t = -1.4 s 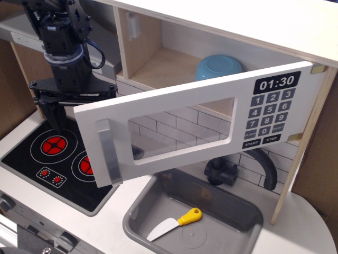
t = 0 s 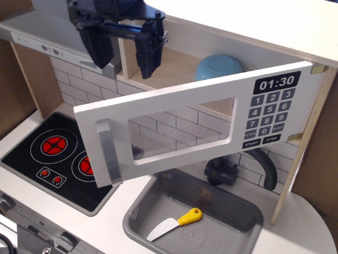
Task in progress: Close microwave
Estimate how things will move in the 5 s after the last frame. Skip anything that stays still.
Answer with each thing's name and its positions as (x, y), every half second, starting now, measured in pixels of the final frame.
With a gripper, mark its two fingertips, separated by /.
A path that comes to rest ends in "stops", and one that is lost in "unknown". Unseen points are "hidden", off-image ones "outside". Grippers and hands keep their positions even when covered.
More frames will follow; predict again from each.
white microwave door: (198, 123) (198, 123) (197, 119) (196, 110) (196, 108) (196, 108) (196, 108) (202, 93) (211, 83) (217, 78) (220, 76)
black robot gripper: (101, 69)/(146, 79) (113, 80)/(155, 94) (123, 85)/(164, 103) (123, 75)/(165, 94) (118, 72)/(166, 92) (134, 124)/(187, 140) (146, 169)/(195, 176) (138, 132)/(181, 136) (142, 104)/(178, 111) (149, 92)/(184, 99) (152, 88)/(186, 94)

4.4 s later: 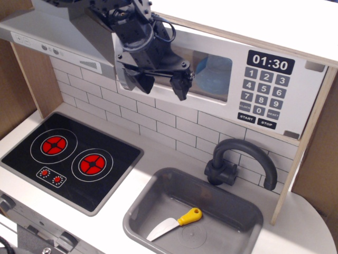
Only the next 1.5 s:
black robot gripper: (148, 94)/(183, 101) (151, 88)/(186, 94) (153, 88)/(187, 95) (154, 88)/(187, 96)

